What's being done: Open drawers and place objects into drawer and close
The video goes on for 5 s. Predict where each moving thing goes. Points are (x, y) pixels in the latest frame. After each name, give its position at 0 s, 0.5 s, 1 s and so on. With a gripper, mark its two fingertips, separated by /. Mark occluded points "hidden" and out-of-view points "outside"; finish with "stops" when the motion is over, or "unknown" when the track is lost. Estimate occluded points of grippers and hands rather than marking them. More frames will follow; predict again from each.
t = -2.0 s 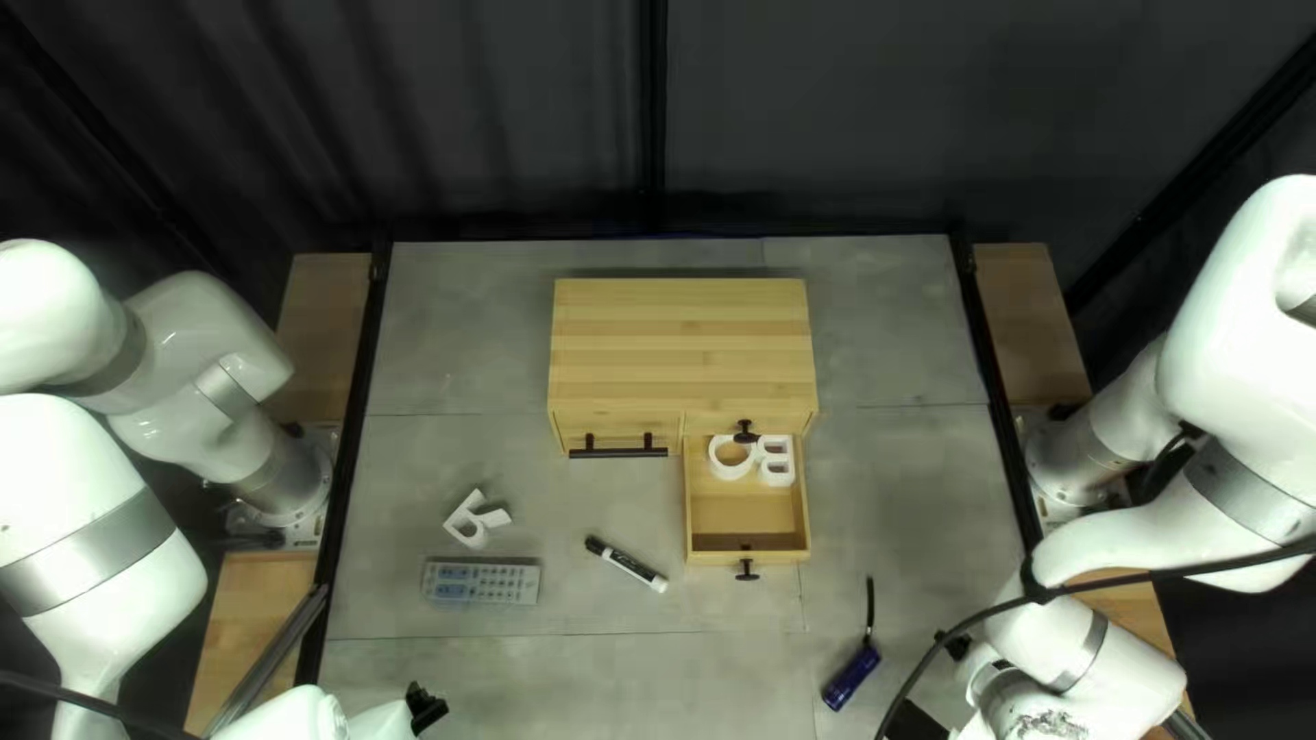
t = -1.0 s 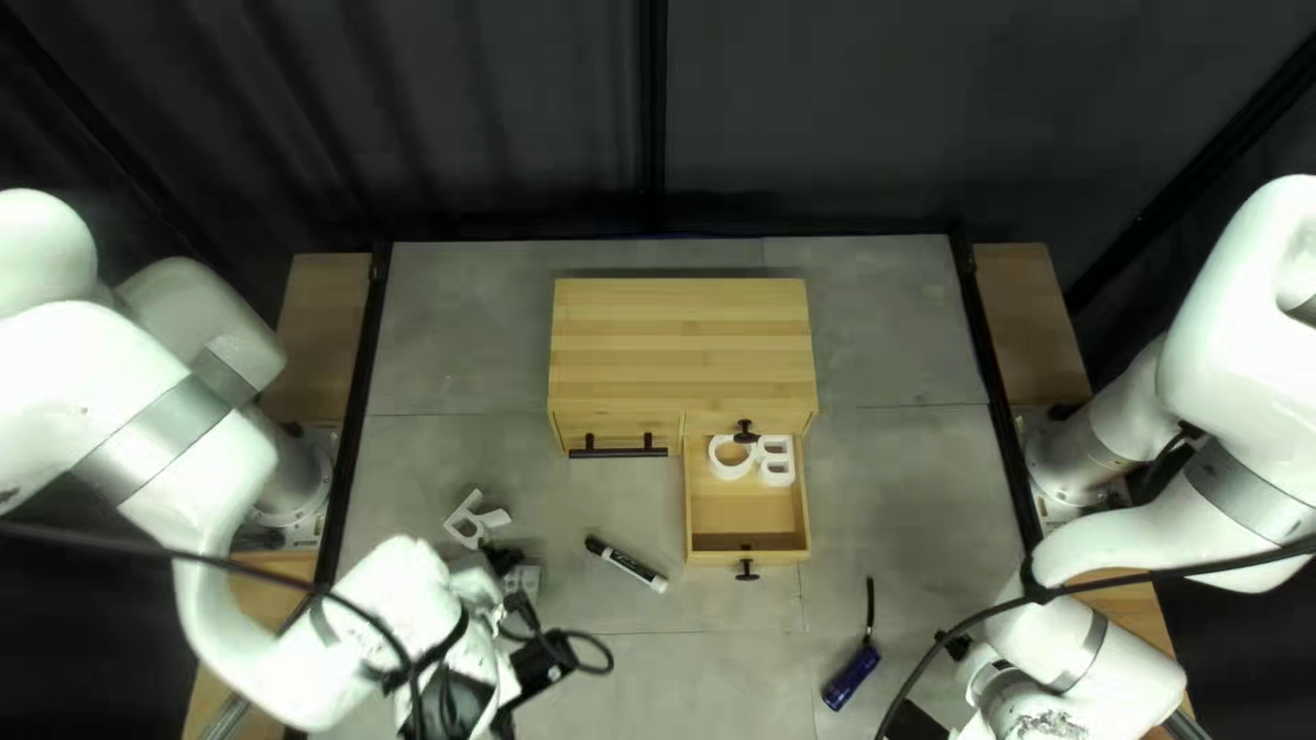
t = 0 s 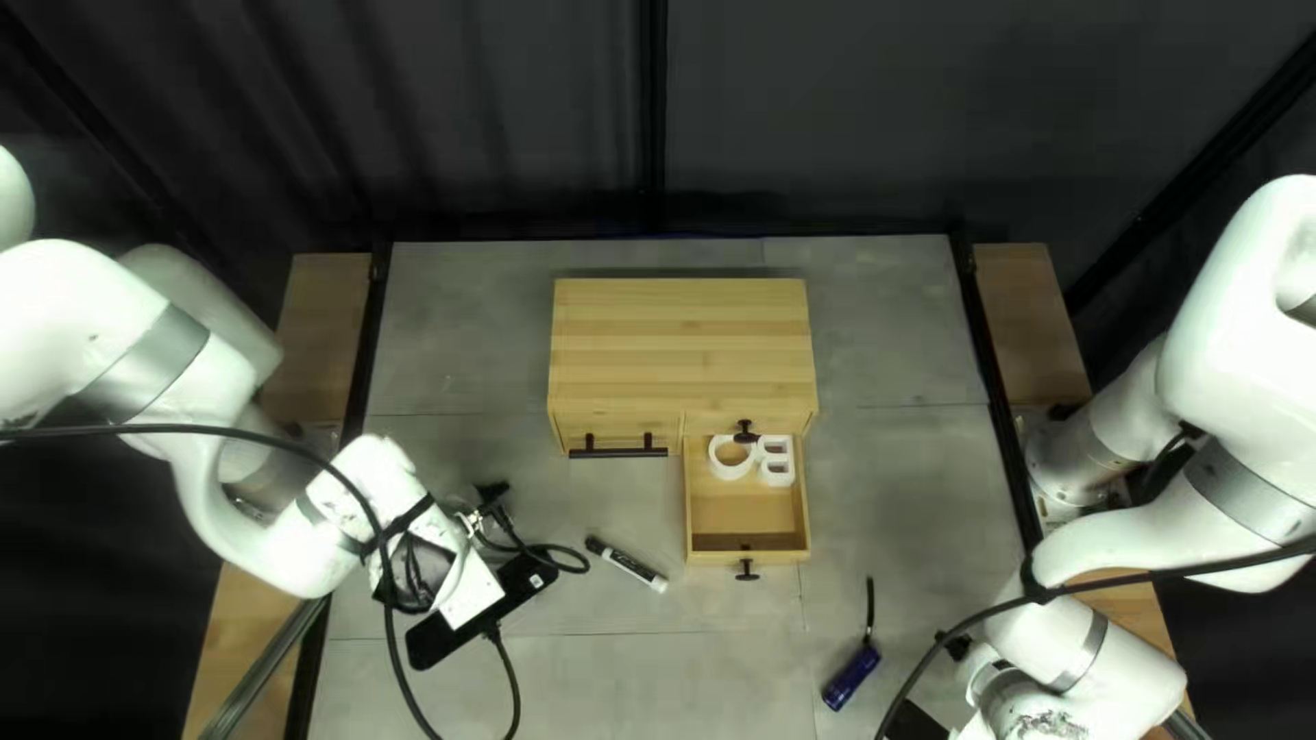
left gripper: (477, 487)/(428, 543) (484, 488)/(436, 543) (486, 494)/(443, 548) (481, 501)/(448, 544) (473, 513)/(456, 534) (472, 507)/(456, 527) (511, 533)/(497, 555) (626, 535)/(614, 559) (720, 528)/(711, 553) (728, 510)/(722, 534) (728, 510)/(724, 534)

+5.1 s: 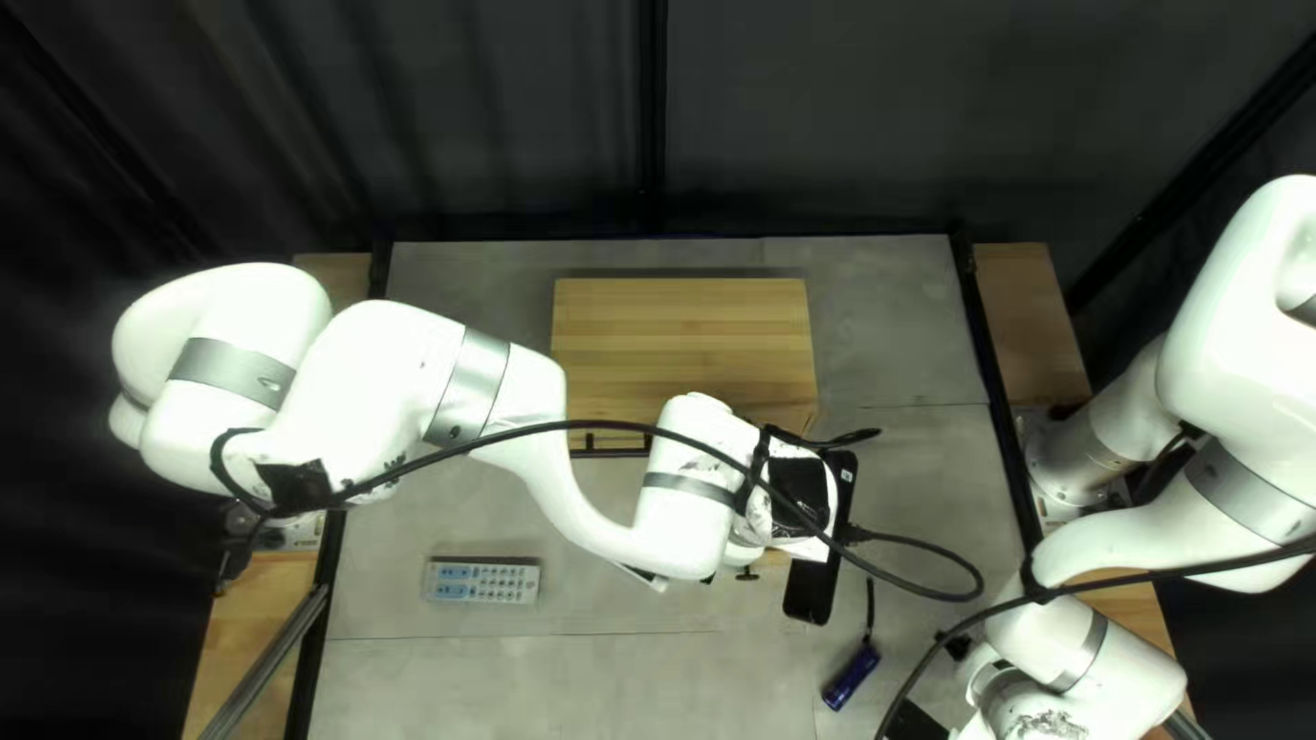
left gripper: (728, 510)/(724, 534) (732, 490)/(722, 548) (730, 481)/(716, 551) (686, 554)/(649, 619) (590, 626)/(536, 686) (508, 663)/(450, 714) (471, 689)/(412, 729) (449, 703)/(390, 738) stops
right gripper: (940, 633)/(1001, 680) (940, 633)/(1001, 680) (940, 633)/(1001, 680) (940, 633)/(1001, 680) (940, 633)/(1001, 680) (940, 633)/(1001, 680) (940, 633)/(1001, 680) (926, 627)/(988, 674) (895, 613)/(959, 660) (847, 624)/(908, 667) (833, 641)/(892, 682)

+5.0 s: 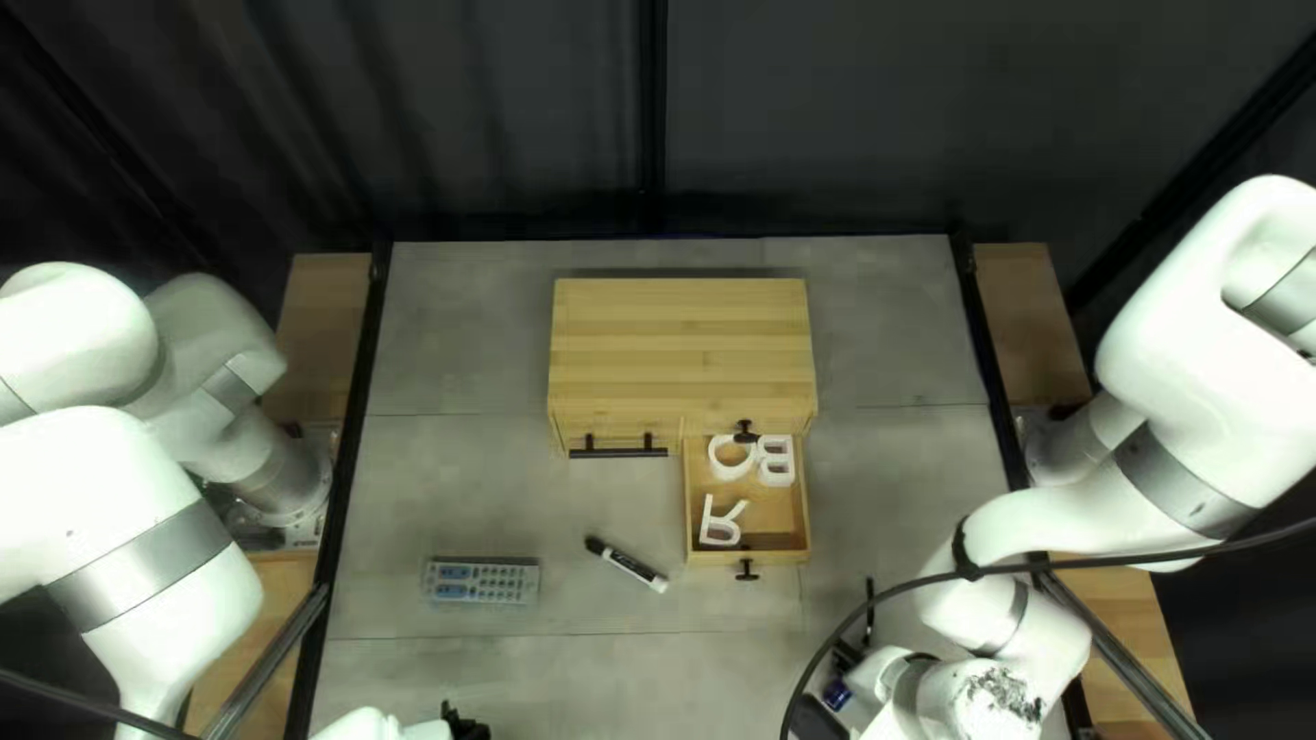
blue flashlight with strap: (851, 672) (852, 671) (856, 650) (861, 629) (836, 599) (804, 566) (779, 538) (775, 529) (772, 519) (770, 505) hidden
right gripper: (833, 641)/(892, 682) (817, 641)/(878, 682) (829, 635)/(873, 663) (841, 628)/(869, 645) (819, 602)/(844, 614) (788, 571)/(814, 579) (764, 544)/(791, 551) (760, 534)/(787, 541) (756, 523)/(783, 531) (752, 509)/(779, 519) (737, 492)/(789, 515)

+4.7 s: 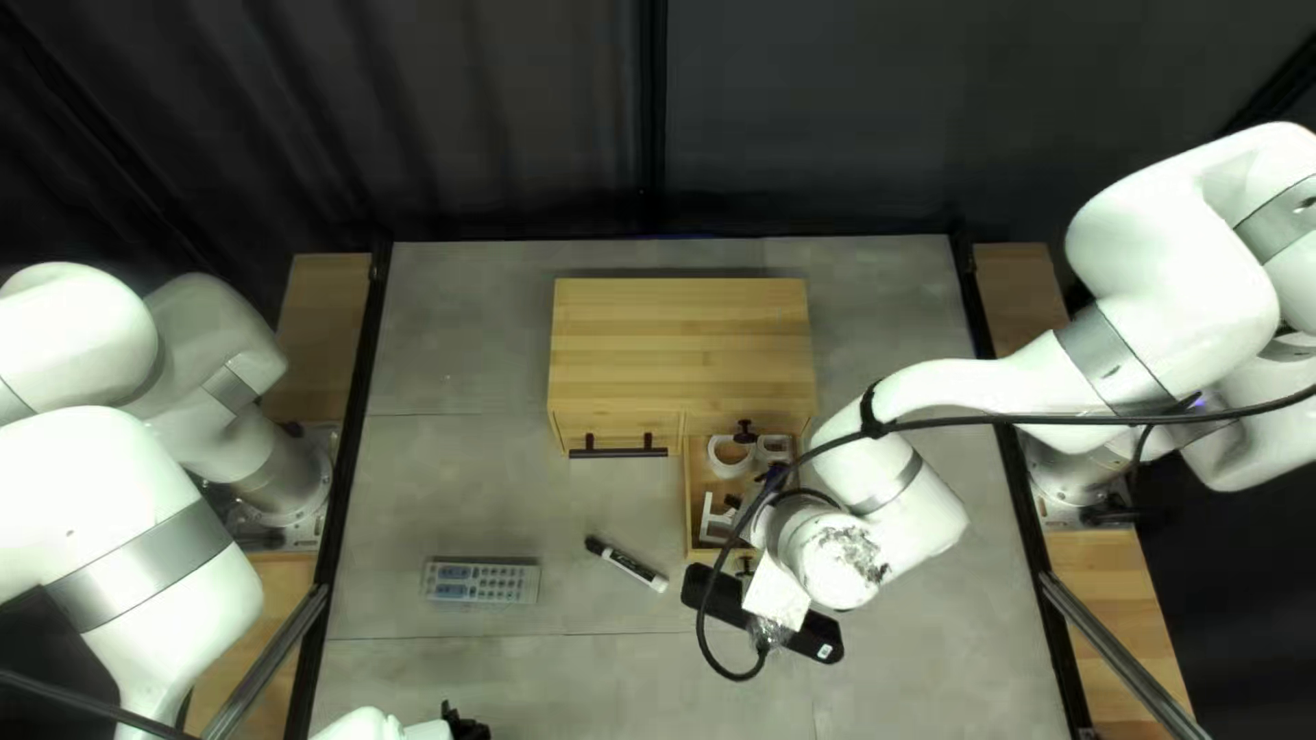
right gripper: (751, 504)/(777, 514) (729, 486)/(795, 516) (759, 564)/(831, 586) (780, 616)/(855, 630) (783, 623)/(859, 635) (774, 620)/(850, 629) (753, 612)/(830, 616) (731, 605)/(809, 603) (721, 594)/(798, 589) (717, 583)/(793, 577) (714, 576)/(790, 574)

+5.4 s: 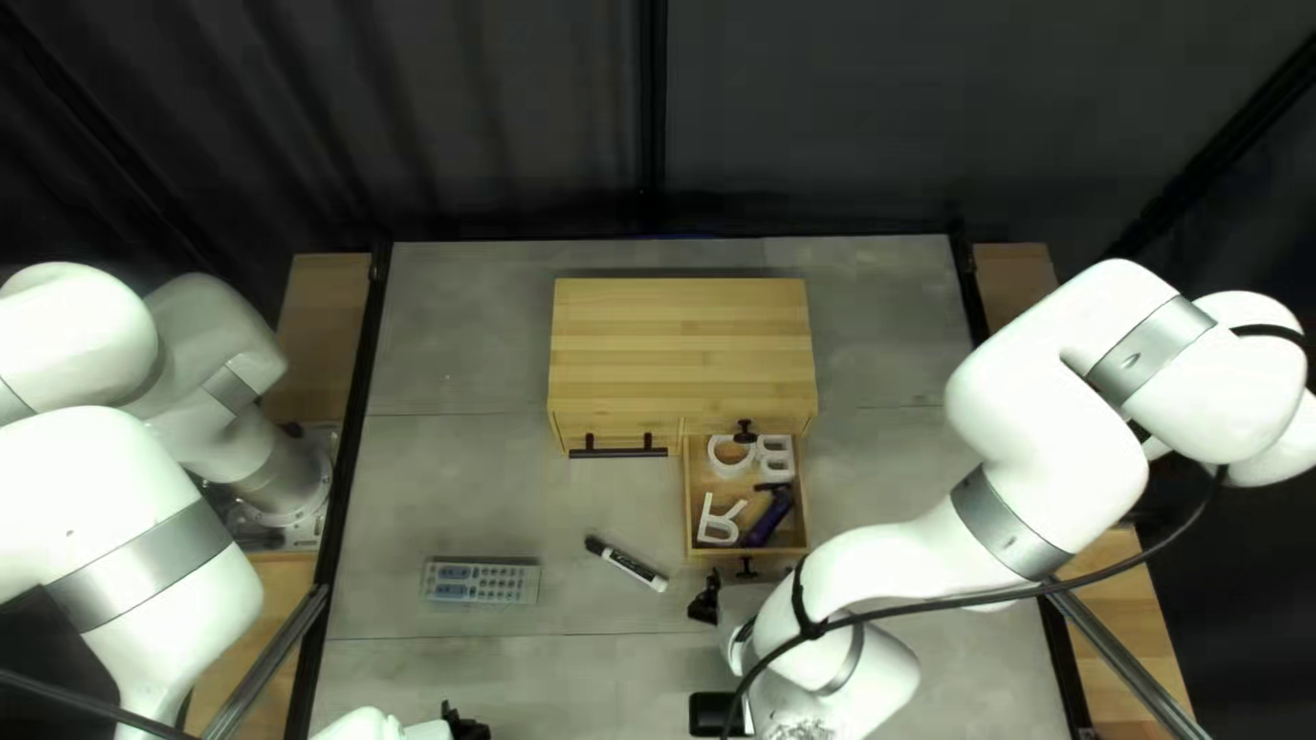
right gripper: (714, 569)/(790, 567) (717, 563)/(794, 561) (720, 557)/(794, 555) (722, 553)/(796, 549) stops

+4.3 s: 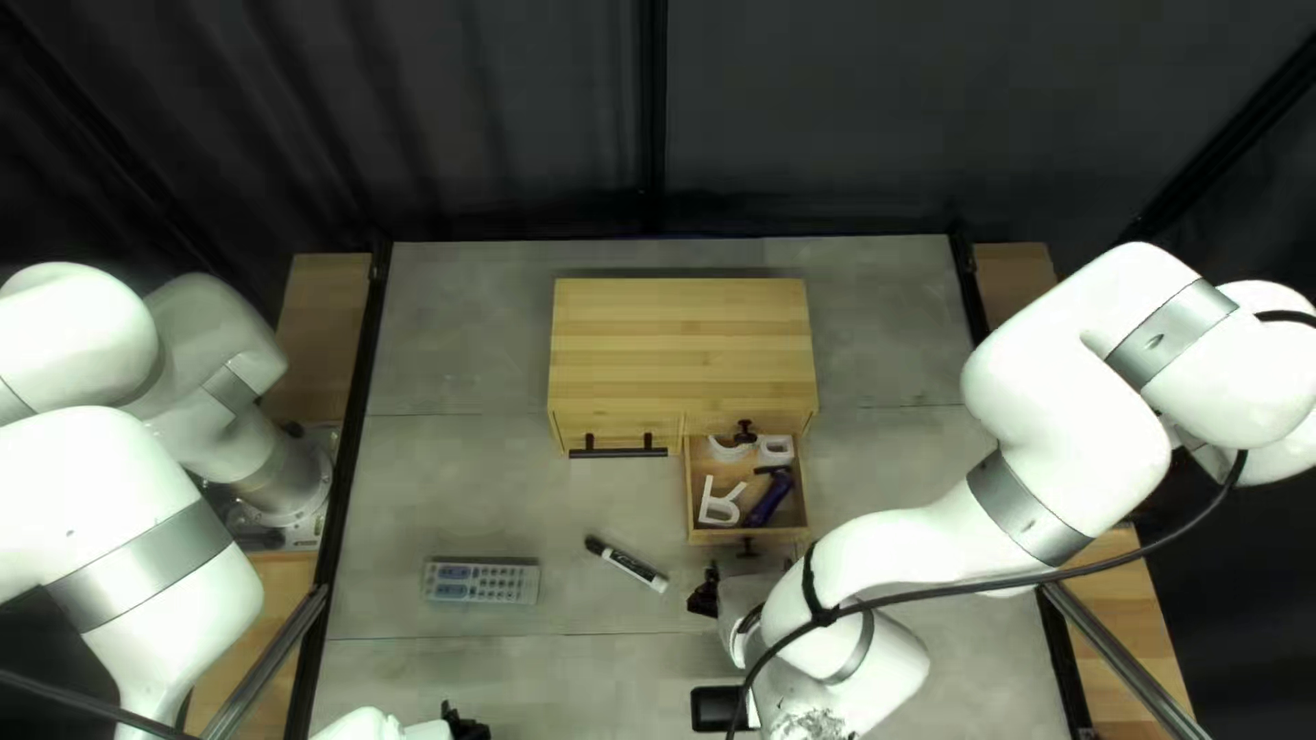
right gripper: (714, 561)/(787, 557) (715, 552)/(789, 549) (717, 543)/(791, 540) (717, 536)/(791, 534) (716, 532)/(791, 530) (716, 527)/(790, 525) (713, 522)/(787, 520) (711, 517)/(785, 515) (711, 517)/(785, 515) (714, 528)/(788, 526) (718, 539)/(792, 537)

